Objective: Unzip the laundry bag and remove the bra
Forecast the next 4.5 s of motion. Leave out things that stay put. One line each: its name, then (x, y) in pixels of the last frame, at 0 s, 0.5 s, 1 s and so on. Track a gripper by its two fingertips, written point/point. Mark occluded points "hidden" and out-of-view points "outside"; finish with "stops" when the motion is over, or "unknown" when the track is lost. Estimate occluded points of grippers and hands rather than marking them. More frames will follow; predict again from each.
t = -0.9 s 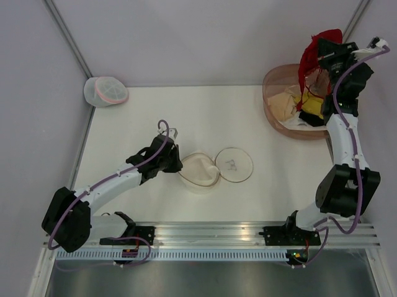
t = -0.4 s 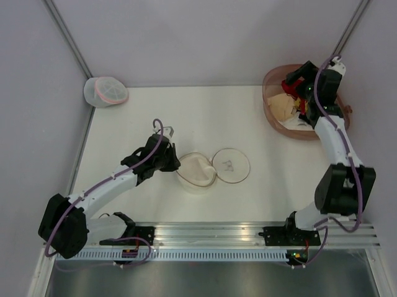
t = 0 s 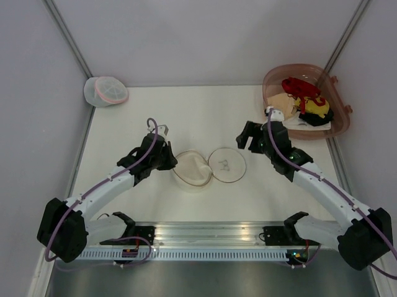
round white mesh laundry bag with beige trim: (208, 169) (208, 169) (207, 166) (207, 165) (206, 164) (196, 166) (192, 173) (186, 180) (187, 184) (189, 186)
robot's left gripper: (176, 161)/(176, 161) (177, 164)/(177, 164) (180, 164)/(180, 164) (180, 166)/(180, 166) (180, 166)/(180, 166) (178, 163)/(183, 162) (166, 164)/(181, 155) (171, 163)/(185, 154) (184, 163)/(184, 163) (183, 163)/(183, 163)
robot's right gripper: (238, 138)/(256, 141) (241, 174)/(252, 176) (239, 170)/(242, 171) (239, 167)/(242, 168) (239, 160)/(239, 160) (206, 158)/(206, 158) (192, 175)/(192, 175) (185, 183)/(185, 183) (187, 185)/(187, 185) (201, 155)/(216, 143)

